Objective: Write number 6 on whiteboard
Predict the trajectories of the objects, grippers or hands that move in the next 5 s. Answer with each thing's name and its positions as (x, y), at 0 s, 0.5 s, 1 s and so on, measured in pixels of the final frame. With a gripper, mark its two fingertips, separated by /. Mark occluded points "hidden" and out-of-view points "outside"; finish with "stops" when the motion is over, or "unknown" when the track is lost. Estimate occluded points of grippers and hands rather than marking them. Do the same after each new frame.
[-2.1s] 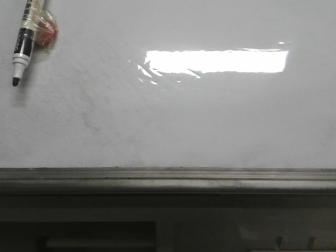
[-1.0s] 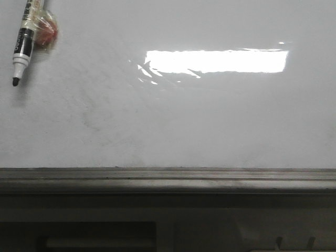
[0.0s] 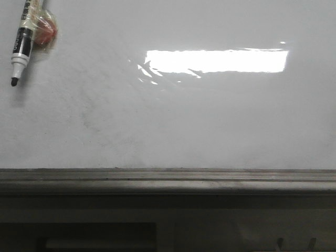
whiteboard marker with taped red magnet: (30, 31) (30, 31) (30, 31) (30, 31) (34, 20) (82, 27) (113, 36) (114, 36) (120, 32) (147, 18) (237, 0)
left gripper: outside outside (8, 23)/(0, 41) (26, 30)/(15, 44) (39, 27)/(26, 38) (77, 47)/(63, 55) (103, 64)/(88, 69) (104, 63)/(89, 68) (102, 52)/(84, 56) (89, 0)/(58, 0) outside
right gripper: outside outside outside outside outside (275, 24)/(237, 3) (242, 19)/(212, 2) (188, 12)/(170, 0) (159, 11)/(143, 2) (184, 0)/(168, 0) outside

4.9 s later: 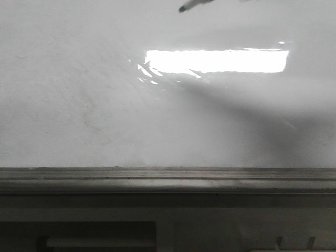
whiteboard marker with taped red magnet: (239, 0) (231, 0) (218, 57) hidden (125, 0) (120, 0) (117, 0) (119, 0) (117, 0) hidden (25, 20)
left gripper: outside outside outside outside outside (59, 23)/(34, 26) (77, 23)/(56, 27) (107, 24)/(92, 29) (106, 28)/(100, 22) outside (30, 36)/(15, 43)

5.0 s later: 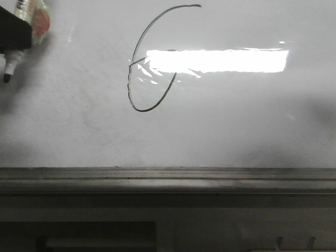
whiteboard marker with taped red magnet: (25, 20) (48, 30) (48, 30) (45, 31) stops
left gripper: (30, 36)/(15, 43) (53, 46)/(39, 49) (54, 46)/(39, 49) (56, 8)/(10, 25) outside outside outside outside outside outside outside

